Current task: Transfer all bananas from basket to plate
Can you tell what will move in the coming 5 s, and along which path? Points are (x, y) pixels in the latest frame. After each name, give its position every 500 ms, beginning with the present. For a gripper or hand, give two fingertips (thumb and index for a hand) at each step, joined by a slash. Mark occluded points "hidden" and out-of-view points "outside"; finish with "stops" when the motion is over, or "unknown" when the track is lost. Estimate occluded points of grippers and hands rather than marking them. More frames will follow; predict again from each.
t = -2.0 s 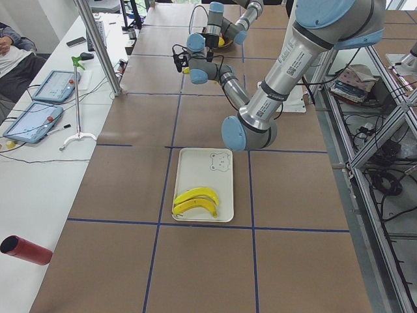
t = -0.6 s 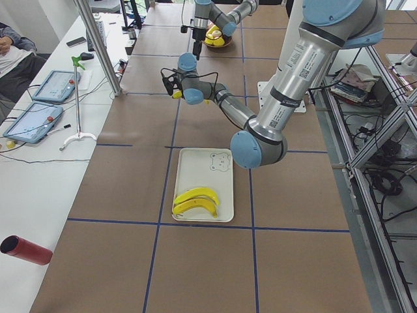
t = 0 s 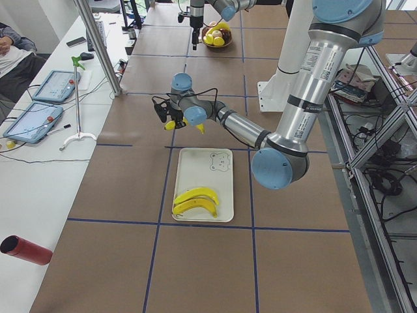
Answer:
yellow banana: (186, 124) (190, 143) (195, 161) (198, 177) (197, 179) (196, 182) stops
robot's left gripper: (176, 127)/(173, 122) (186, 157)/(184, 152) (191, 176)/(188, 171) (189, 184)/(185, 179) (186, 188)/(182, 183) (183, 190)/(176, 179) (179, 186)/(171, 169) (177, 163)/(172, 145) (178, 154)/(174, 136) stops
robot's right gripper: (194, 53)/(196, 47) (194, 38)/(195, 31) (196, 32)/(195, 25) (196, 32)/(196, 25) (196, 32)/(196, 25) (196, 32)/(196, 24) (197, 31)/(197, 24) (208, 25)/(206, 17) (218, 25)/(215, 18) (221, 27)/(218, 21) (222, 29)/(219, 23)

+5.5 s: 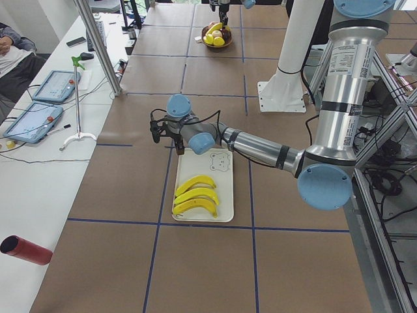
yellow banana: (218, 27) (215, 24) (212, 21) (205, 24) (194, 35) (195, 48) (196, 60) (197, 70) (197, 72) stops
hand on the right: (8, 43)/(10, 48) (8, 44)/(10, 48) (8, 44)/(10, 49) (15, 47)/(19, 51) (29, 51)/(36, 54) (51, 51)/(58, 53) (72, 50)/(80, 53) (87, 50)/(95, 52) stops
hand on the left: (3, 38)/(0, 44) (3, 39)/(0, 44) (3, 40)/(0, 45) (8, 43)/(9, 48) (20, 50)/(26, 54) outside outside outside outside outside outside
robot's left gripper: (179, 152)/(175, 135) (179, 152)/(175, 135) (179, 152)/(175, 135) (179, 150)/(175, 132) (181, 132)/(178, 116) (186, 107)/(181, 91) (189, 90)/(183, 76) (190, 87)/(184, 72) (191, 83)/(185, 69) (192, 81)/(186, 70) (190, 79)/(187, 73)
robot's right gripper: (223, 31)/(221, 26) (223, 31)/(221, 28) (220, 25)/(219, 23) (211, 23)/(210, 20) (202, 38)/(201, 37) (201, 63)/(201, 62) (202, 75)/(202, 74) (205, 78)/(205, 77) stops

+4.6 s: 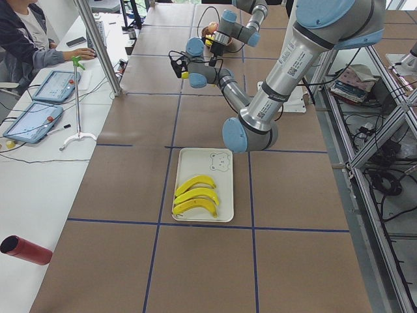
yellow banana: (197, 74) (197, 75) (195, 77) (191, 100) (186, 122) (185, 145) (192, 166) (193, 170) stops
hand on the left: outside outside outside outside outside outside (81, 21)/(88, 18) (92, 26)/(100, 24) (95, 27)/(103, 26) stops
robot's left gripper: (191, 80)/(187, 71) (190, 79)/(187, 73) (188, 80)/(185, 74) (183, 96)/(179, 90) (171, 117)/(167, 111) (176, 153)/(172, 147) (184, 174)/(179, 169) (184, 180)/(176, 171) (179, 188)/(172, 172) (169, 203)/(170, 183) (172, 222)/(179, 200)
robot's right gripper: (206, 79)/(206, 78) (206, 78)/(206, 78) (203, 75)/(203, 73) (196, 71)/(199, 67) (195, 60)/(198, 53) (194, 46)/(196, 39) (195, 44)/(196, 36) (195, 44)/(196, 36) (194, 42)/(195, 34) (194, 32)/(193, 24) (199, 14)/(197, 7)

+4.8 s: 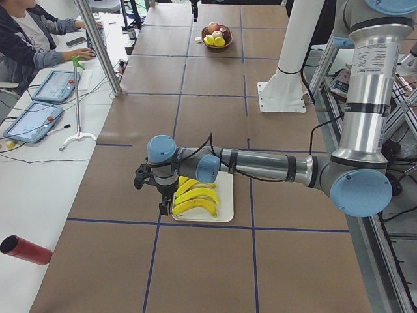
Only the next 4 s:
hand on the left: (95, 27)/(103, 26) (91, 32)/(98, 30) (87, 37)/(93, 33) (84, 40)/(91, 35) stops
robot's left gripper: (168, 213)/(174, 192) (176, 224)/(182, 201) (178, 225)/(184, 202) (178, 226)/(184, 203) (187, 233)/(192, 209) stops
robot's right gripper: (195, 24)/(194, 16) (205, 7)/(202, 1) (215, 3)/outside stops

